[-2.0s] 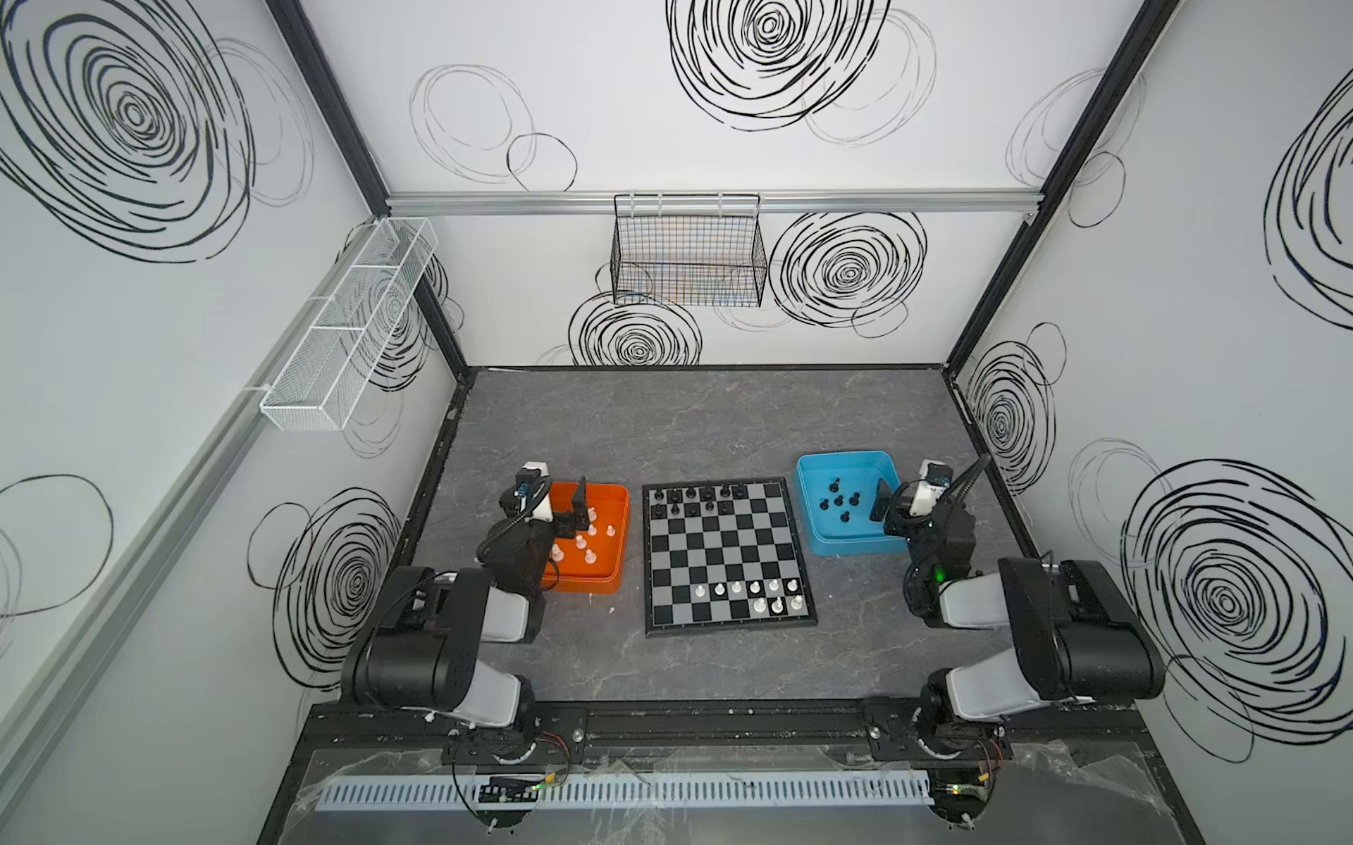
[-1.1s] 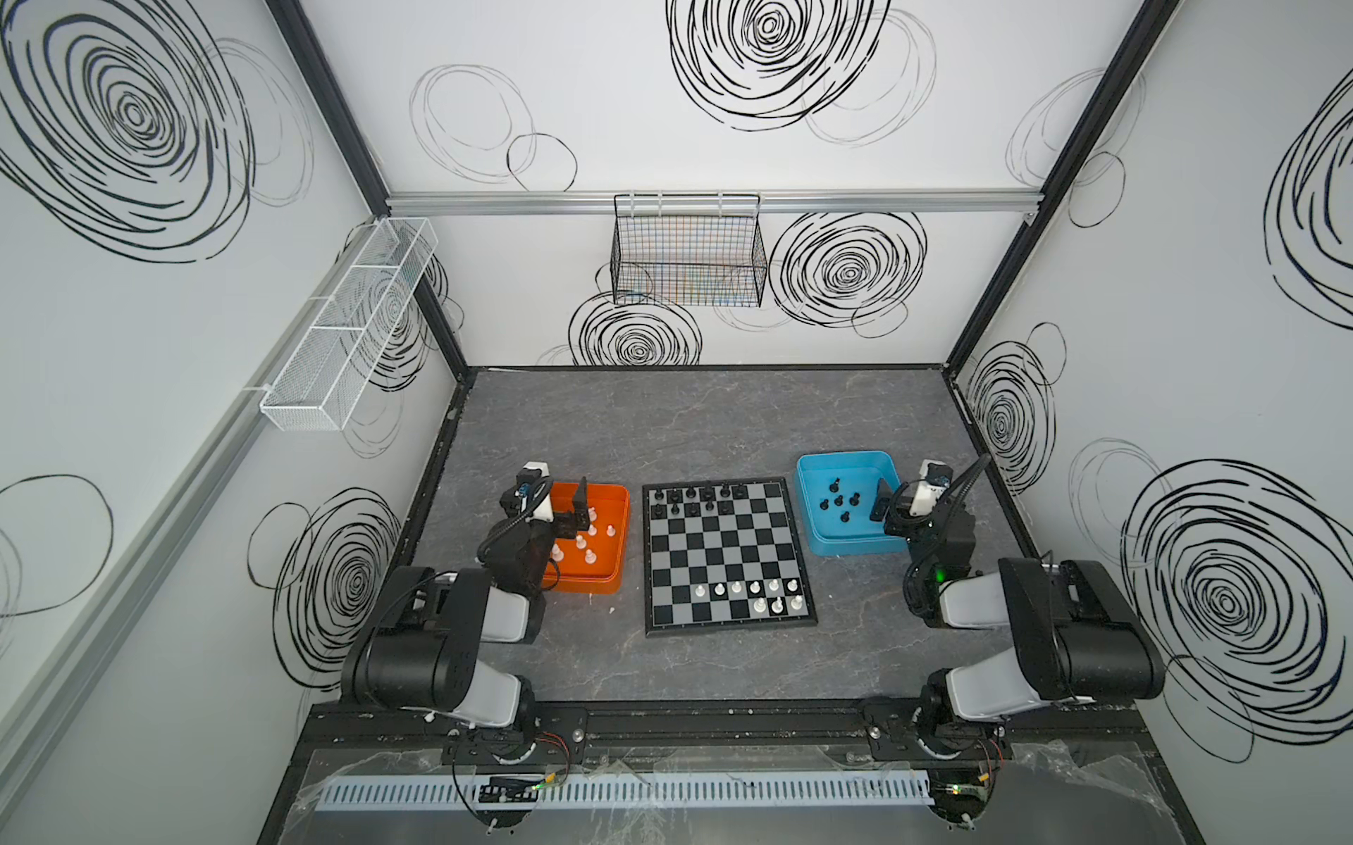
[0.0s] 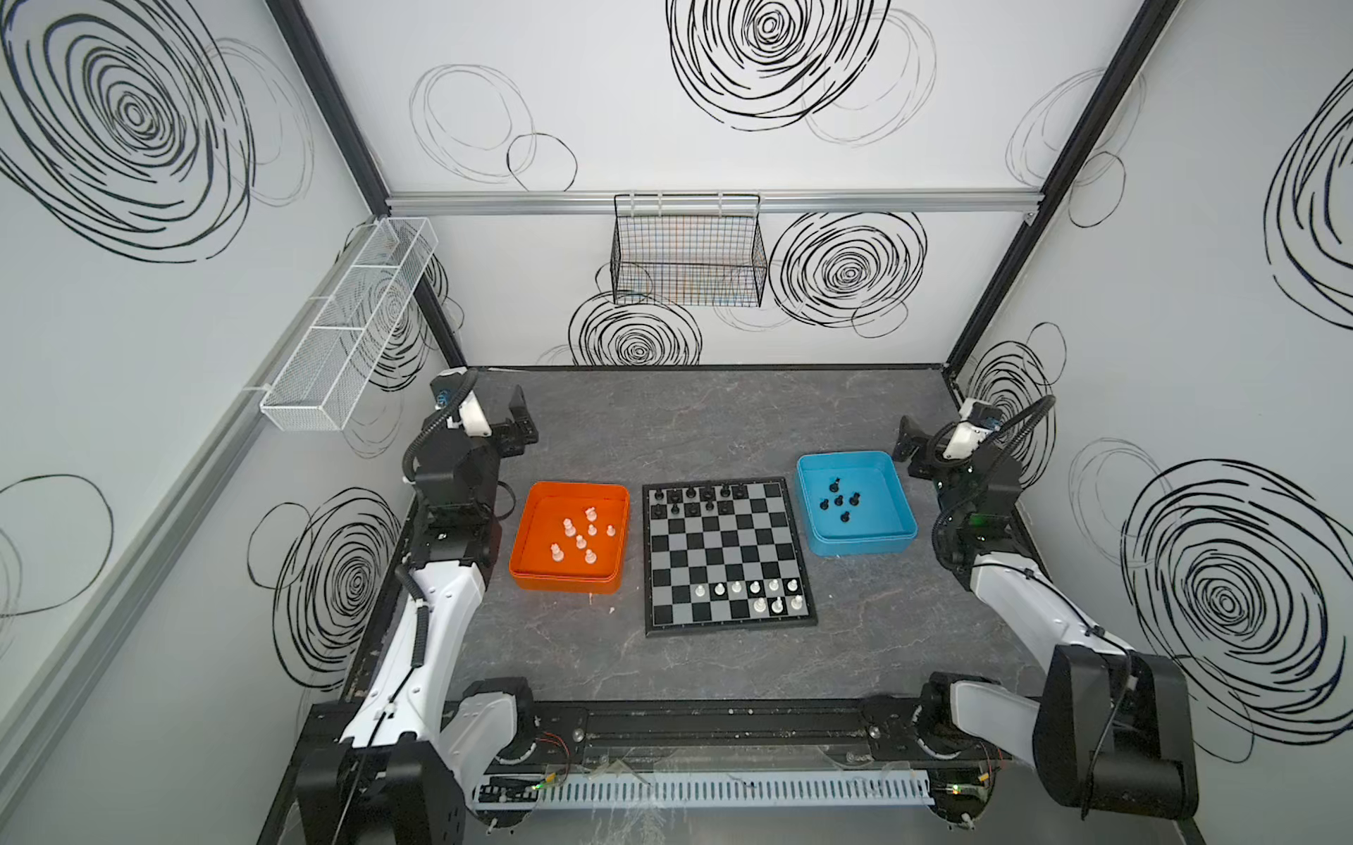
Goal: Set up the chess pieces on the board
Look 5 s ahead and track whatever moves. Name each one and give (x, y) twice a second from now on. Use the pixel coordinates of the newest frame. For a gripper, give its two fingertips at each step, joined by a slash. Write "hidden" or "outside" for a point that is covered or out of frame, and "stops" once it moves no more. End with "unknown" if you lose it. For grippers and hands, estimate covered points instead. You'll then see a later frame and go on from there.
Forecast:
left gripper: (518, 384)/(476, 382) (522, 380)/(507, 384) (551, 400)/(541, 407) (569, 412)/(563, 424) (581, 418)/(577, 437) (583, 419)/(580, 440) stops
right gripper: (903, 416)/(928, 429) (896, 391)/(909, 397) (871, 429)/(882, 423) (858, 462)/(868, 452) (854, 492)/(863, 484) (852, 495)/(862, 488) (849, 499)/(861, 492) (848, 501)/(860, 494) (850, 501)/(858, 494) (850, 501)/(858, 494) (850, 486)/(858, 480)

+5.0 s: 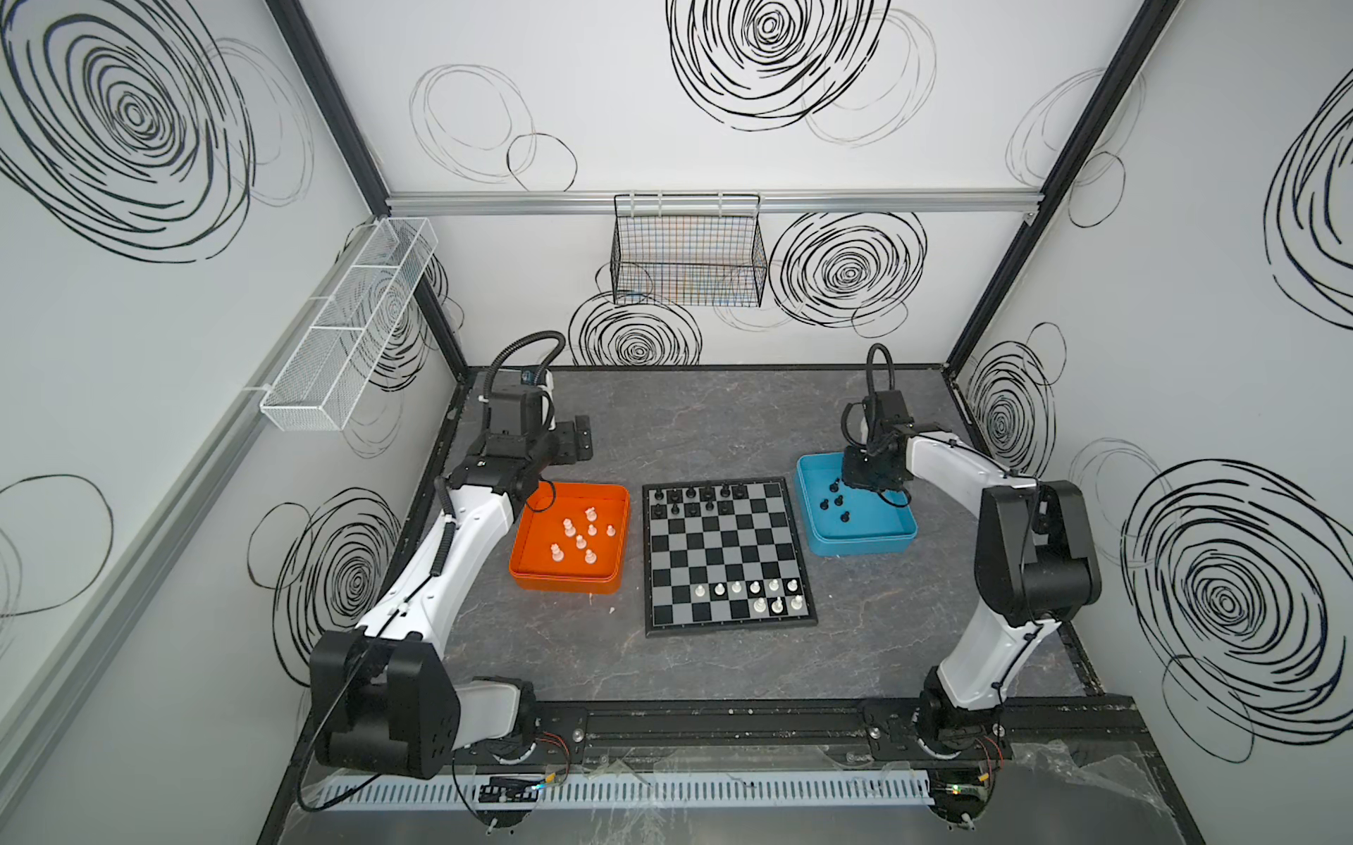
black chess rook: (854, 484) hidden hidden (774, 488) stops
left gripper: (588, 423)/(586, 446) (588, 423)/(586, 446) (588, 423)/(586, 446) (588, 423)/(586, 446) (588, 423)/(586, 446) (589, 424)/(587, 447) (590, 425)/(588, 448) (590, 427)/(588, 450) (590, 427)/(588, 450) (583, 454)/(578, 473) (577, 496)/(567, 509)
right gripper: (850, 486)/(858, 480) (802, 467)/(811, 461) (771, 485)/(780, 481) (769, 490)/(778, 486) (769, 490)/(778, 486) (769, 490)/(778, 486) (769, 490)/(778, 486) (769, 490)/(778, 486) (765, 490)/(778, 484) (769, 461)/(778, 451) (784, 446)/(791, 429)

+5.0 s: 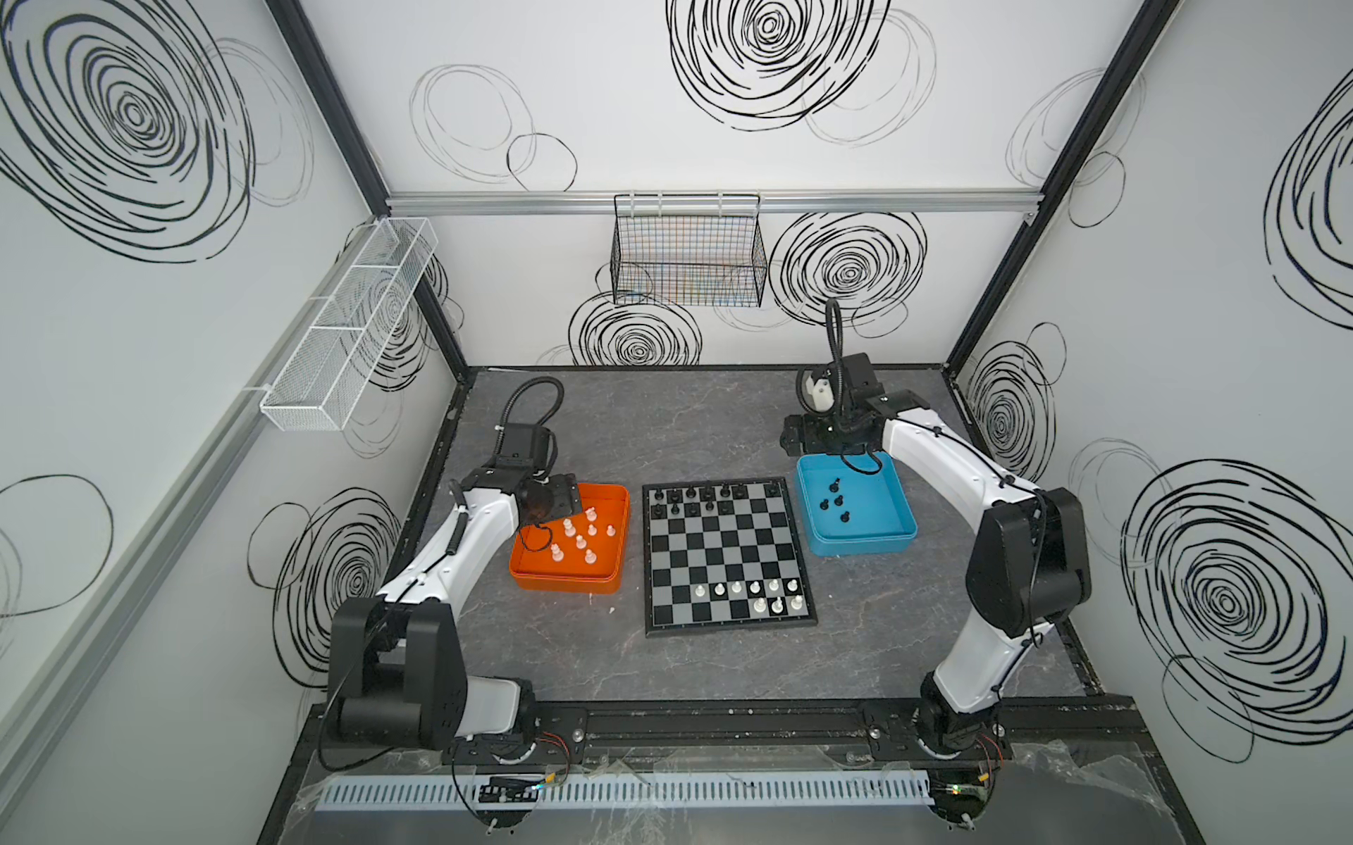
left gripper: (577, 496)/(567, 509) (584, 518)/(567, 522) (579, 515)/(562, 520) (578, 520)/(562, 523) (577, 523)/(562, 525) (576, 524)/(564, 526) (573, 524)/(564, 526) (573, 523)/(564, 525) (586, 512)/(578, 515) (663, 507)/(657, 513) (734, 560)/(728, 566)

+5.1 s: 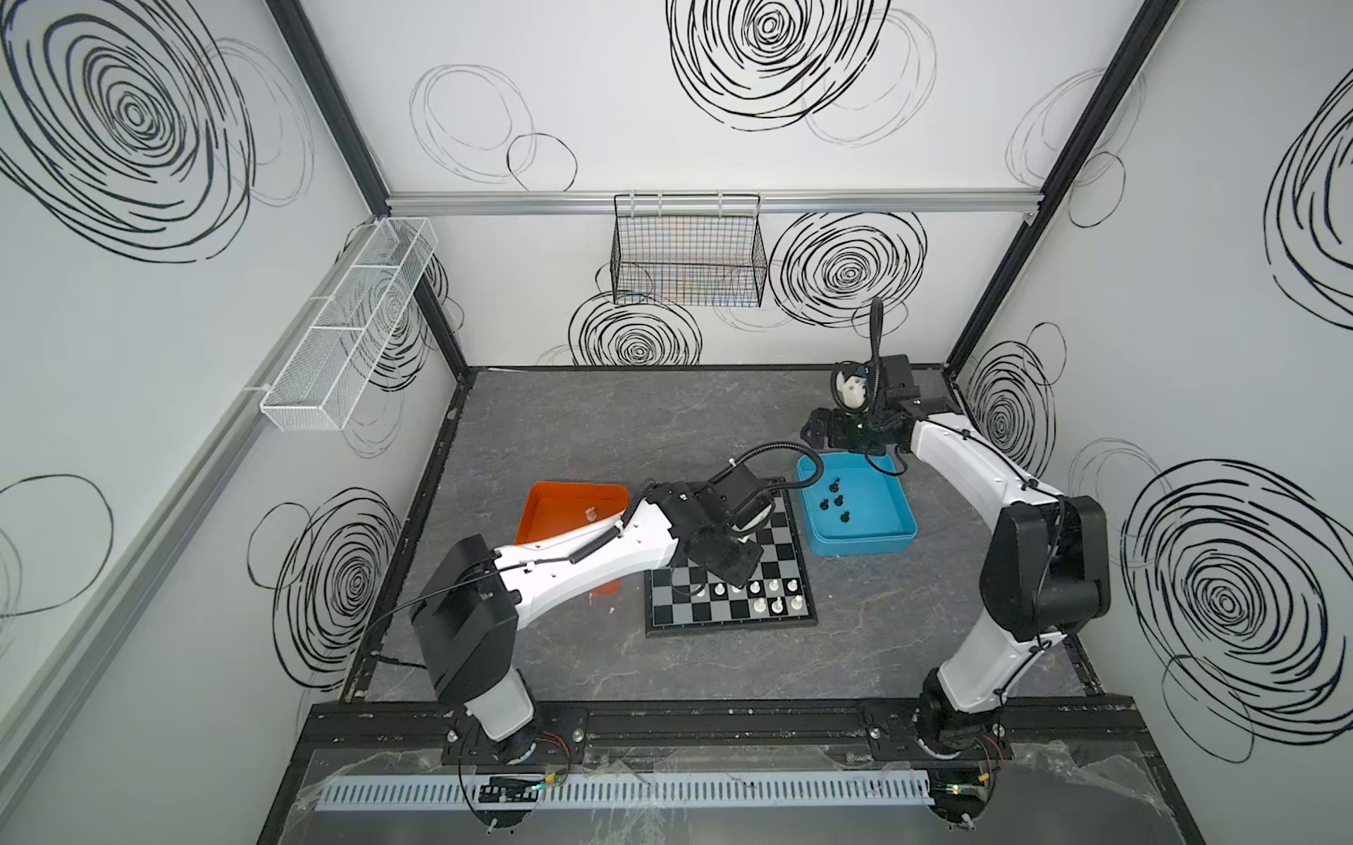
left gripper: (748, 570)/(742, 577) (751, 596)/(744, 602) (748, 602)/(742, 608) stops

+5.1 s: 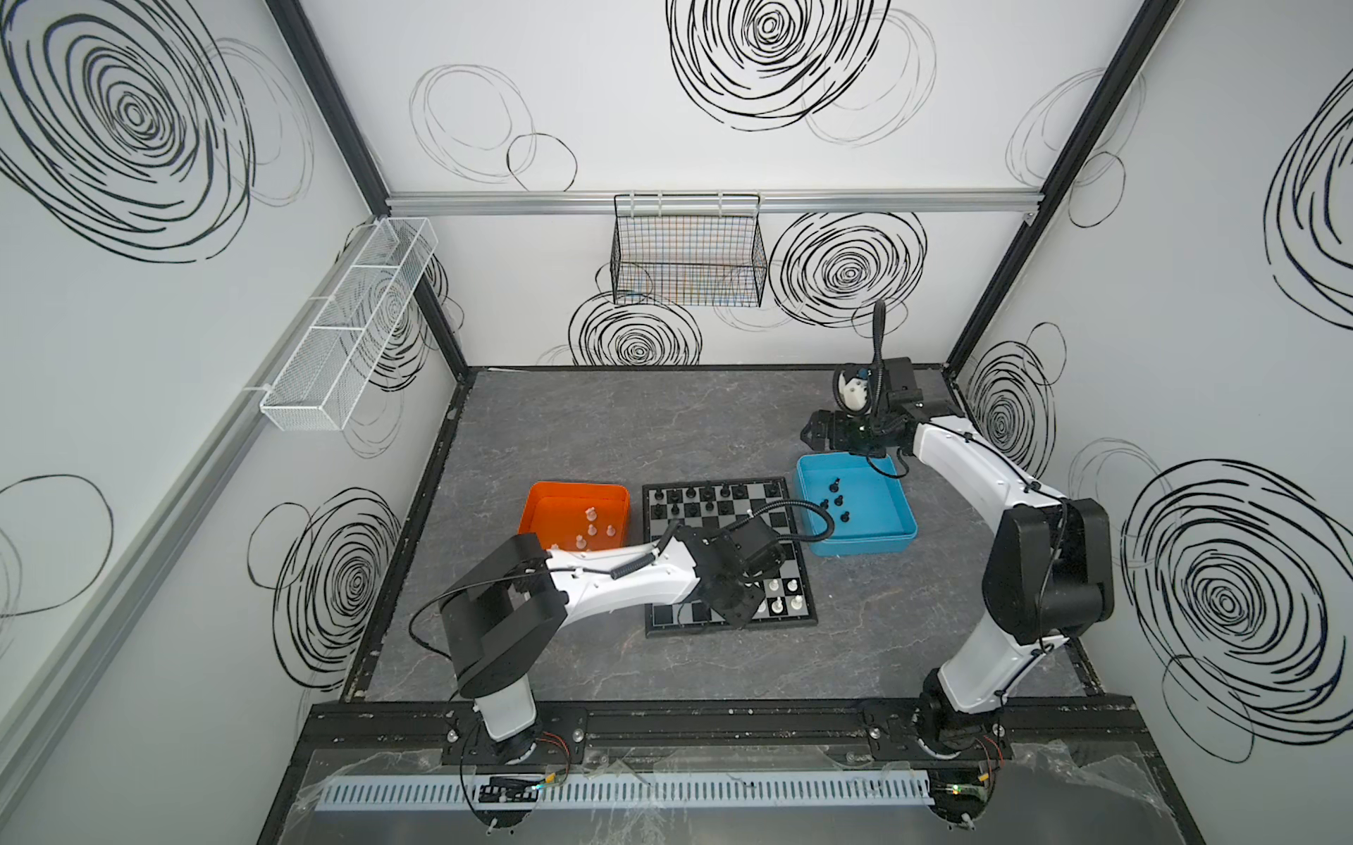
left gripper: (744, 604)/(736, 611) (744, 604)/(736, 611) (746, 603)/(735, 611) (750, 601)/(735, 612) (752, 583)/(736, 596) (720, 515)/(707, 531) (646, 468)/(640, 488) (631, 464)/(627, 485) stops
right gripper: (803, 439)/(812, 420) (805, 439)/(813, 420) (805, 439)/(814, 420) (806, 439)/(815, 420) (810, 440)/(818, 421) (822, 445)/(829, 427) (833, 468)/(841, 456) (833, 477)/(842, 469) (831, 482)/(841, 476) stops

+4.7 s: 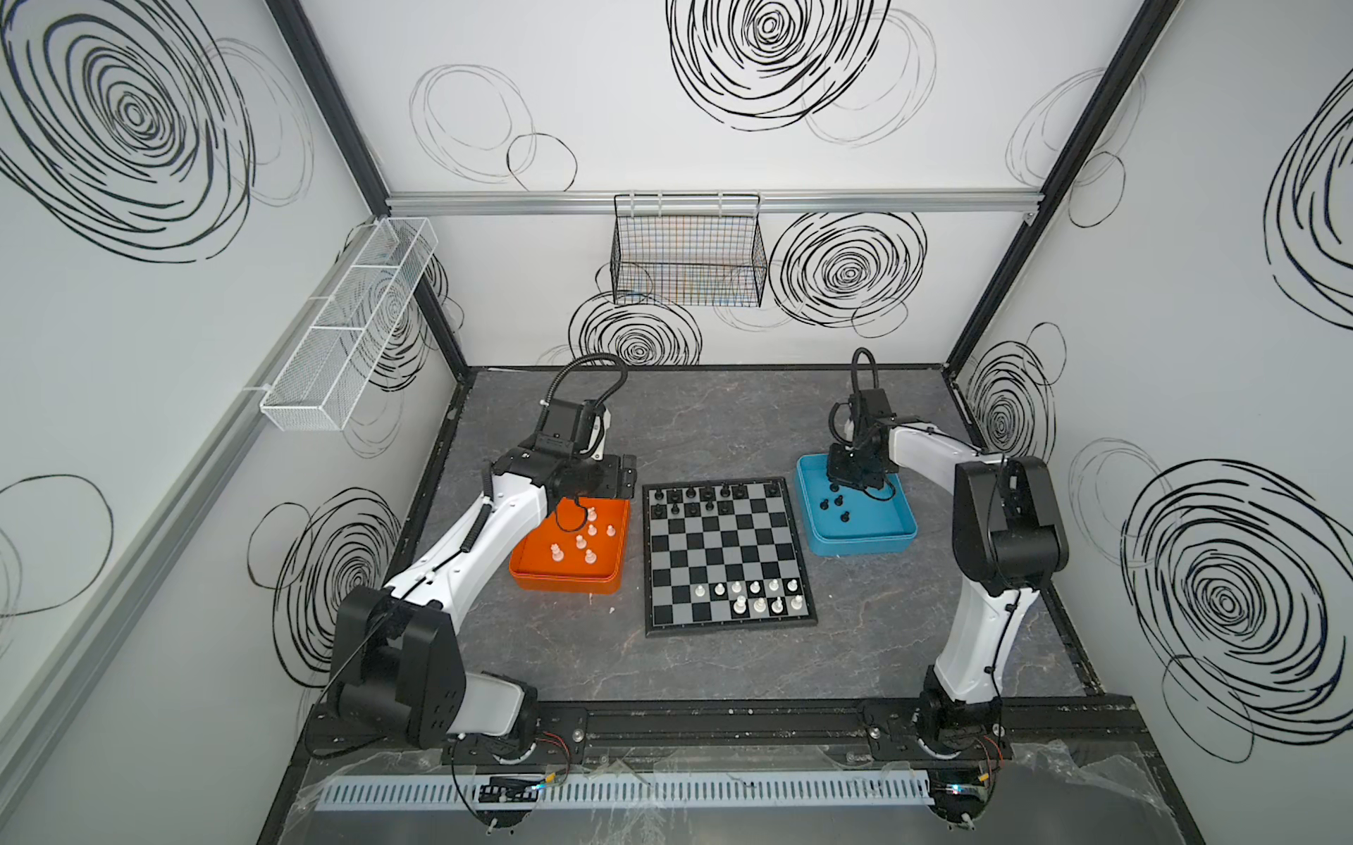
black chess knight: (835, 486) (831, 484) (820, 454) (795, 466) (770, 477) (755, 486) stops
right gripper: (831, 484)/(839, 480) (827, 482)/(835, 477) (816, 452)/(825, 448) (791, 463)/(799, 459) (766, 475)/(774, 471) (751, 484)/(759, 480) stops

